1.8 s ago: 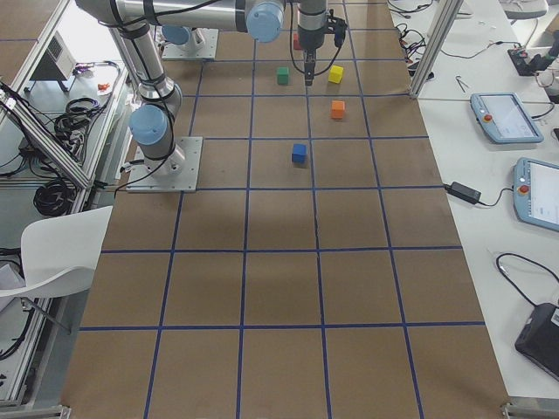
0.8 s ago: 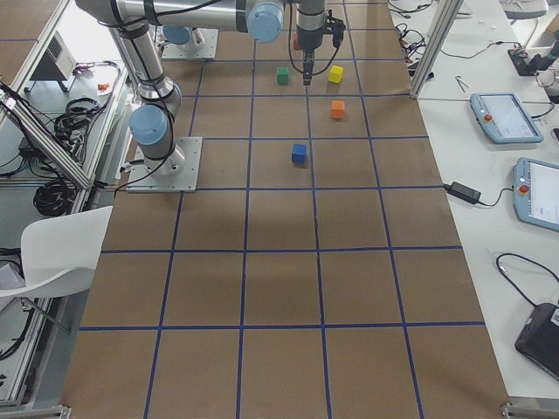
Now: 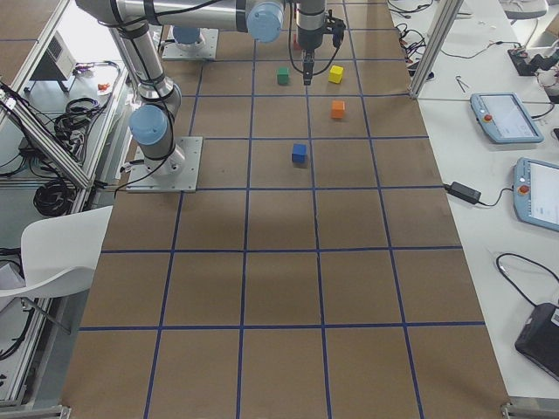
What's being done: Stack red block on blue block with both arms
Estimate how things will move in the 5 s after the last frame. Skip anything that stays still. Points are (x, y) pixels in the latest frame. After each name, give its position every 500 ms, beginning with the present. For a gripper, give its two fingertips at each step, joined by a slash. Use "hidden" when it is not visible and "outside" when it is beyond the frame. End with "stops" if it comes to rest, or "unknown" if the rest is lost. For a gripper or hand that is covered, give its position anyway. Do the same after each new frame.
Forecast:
red block: (299, 41) (299, 41) hidden hidden hidden hidden hidden (291, 93) (288, 99) stops
robot's left gripper: (293, 9)/(293, 19) (291, 28)/(291, 37) (292, 34)/(292, 44) (295, 36)/(294, 42) (301, 32)/(301, 39) (308, 43)/(308, 49) (297, 70)/(297, 77) (288, 85)/(288, 93) (285, 93)/(285, 101) (289, 82)/(288, 95) (302, 43)/(304, 55)

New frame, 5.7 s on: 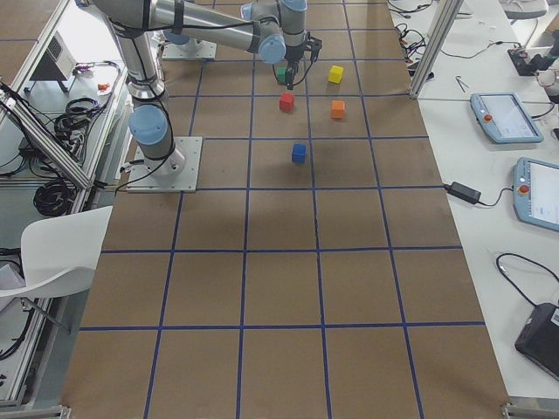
red block: (286, 102) (286, 102) (286, 102) (286, 102) (288, 103) (296, 105) (299, 114) (300, 126) (300, 139) (300, 143) (300, 145)
robot's right gripper: (294, 74)/(289, 90) (293, 86)/(286, 100) (289, 89)/(283, 103) (286, 95)/(280, 108) (287, 99)/(284, 107) (293, 99)/(291, 107) (303, 121)/(302, 130) (302, 136)/(301, 146) (299, 137)/(298, 148) stops

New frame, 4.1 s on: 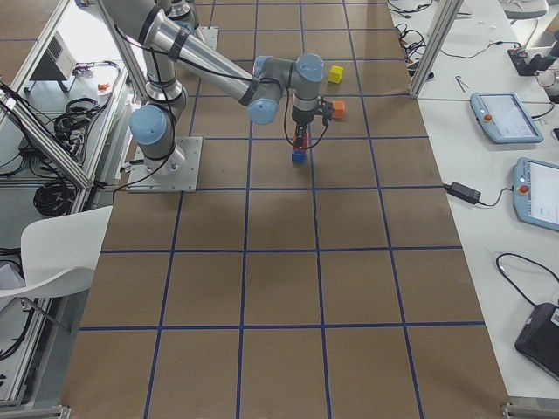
robot's right gripper: (299, 138)/(298, 148) (298, 140)/(297, 150) (299, 141)/(298, 152) (301, 141)/(300, 151) (301, 140)/(300, 151) (301, 136)/(299, 153) (307, 128)/(305, 146) (307, 87)/(306, 105) (303, 58)/(301, 75) (312, 52)/(311, 70) (312, 50)/(310, 67)

